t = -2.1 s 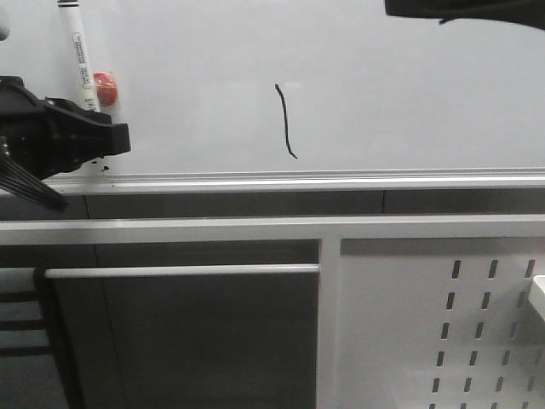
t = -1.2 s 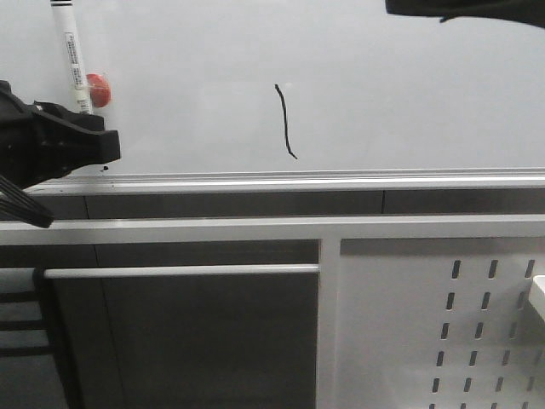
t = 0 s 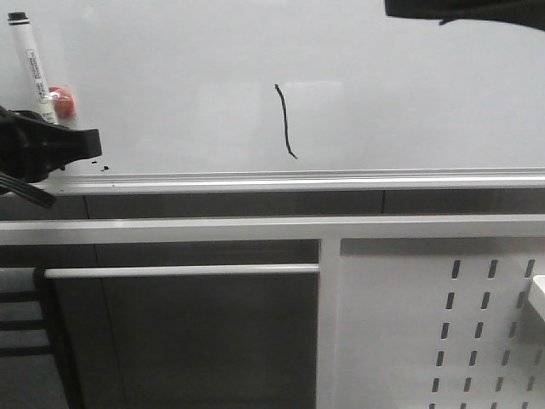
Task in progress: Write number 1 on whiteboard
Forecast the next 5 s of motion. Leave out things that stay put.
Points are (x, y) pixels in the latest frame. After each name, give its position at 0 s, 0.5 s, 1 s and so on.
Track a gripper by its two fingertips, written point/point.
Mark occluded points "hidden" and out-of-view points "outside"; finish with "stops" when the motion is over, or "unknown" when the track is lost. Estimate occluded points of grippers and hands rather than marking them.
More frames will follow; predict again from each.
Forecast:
robot's left gripper: (68, 143)/(77, 142) (68, 144)/(85, 143) (50, 144)/(83, 143) (25, 215)/(58, 219) (1, 181)/(2, 181) outside outside stops

